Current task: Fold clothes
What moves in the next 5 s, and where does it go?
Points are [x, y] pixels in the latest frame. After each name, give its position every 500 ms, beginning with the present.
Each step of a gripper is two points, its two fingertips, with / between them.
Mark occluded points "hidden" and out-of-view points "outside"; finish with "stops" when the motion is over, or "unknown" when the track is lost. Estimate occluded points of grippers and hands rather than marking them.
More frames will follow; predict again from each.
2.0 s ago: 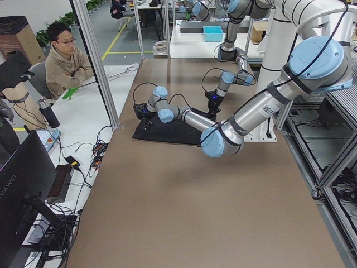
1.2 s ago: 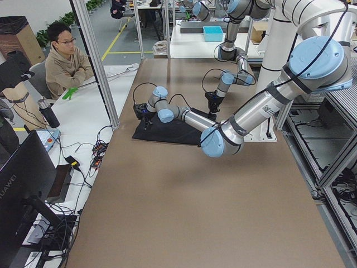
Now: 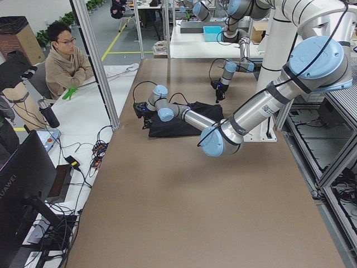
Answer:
right gripper: [216, 103]/[218, 103] [208, 105]/[210, 105] [199, 107]/[201, 107] [193, 107]/[196, 108] [191, 106]/[194, 106] [188, 105]/[191, 105] [181, 106]/[184, 106] [175, 106]/[178, 106] [184, 105]/[186, 105] [193, 104]/[195, 104] [201, 103]/[203, 103]

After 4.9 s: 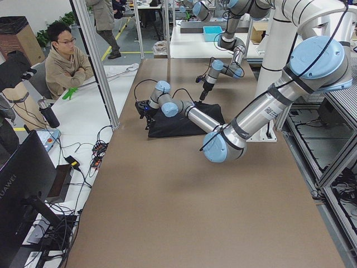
black T-shirt: [186, 120] [186, 120] [186, 120] [186, 120] [186, 120] [186, 120] [188, 120] [191, 120] [193, 120] stops
left gripper: [146, 130]/[148, 129] [145, 130]/[147, 129] [145, 130]/[147, 129] [145, 129]/[148, 128] [146, 129]/[148, 129] [147, 129]/[149, 128] [162, 127]/[164, 127] [189, 126]/[191, 126] [215, 124]/[217, 125] [225, 125]/[227, 127] [226, 129]/[229, 131]
right gripper: [199, 103]/[201, 103] [206, 104]/[208, 105] [213, 106]/[215, 106] [215, 107]/[217, 108] [215, 107]/[217, 107] [215, 106]/[217, 106] [217, 105]/[220, 105] [222, 104]/[224, 104] [226, 103]/[228, 103] stops

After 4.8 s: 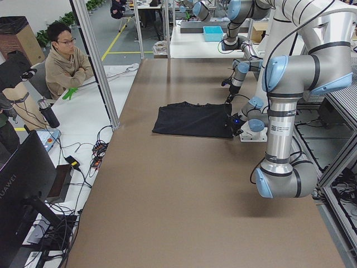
black T-shirt: [194, 120] [194, 120] [194, 120] [194, 120] [193, 119] [186, 119] [181, 120] [177, 120] [174, 119] [171, 117] [168, 116]
left gripper: [225, 127]/[228, 128] [227, 132]/[230, 134] [229, 137]/[232, 138] [230, 134]/[232, 136] [227, 131]/[229, 132] [210, 123]/[211, 124] [190, 120]/[192, 121] [171, 118]/[174, 119] [161, 124]/[164, 124] [151, 130]/[154, 129] [140, 137]/[145, 135]
right gripper: [226, 103]/[228, 104] [226, 103]/[229, 104] [227, 103]/[229, 104] [227, 103]/[229, 103] [223, 101]/[225, 101] [206, 94]/[208, 95] [192, 94]/[194, 95] [179, 94]/[181, 94] [172, 93]/[174, 93] [165, 92]/[167, 92] [158, 91]/[160, 91]

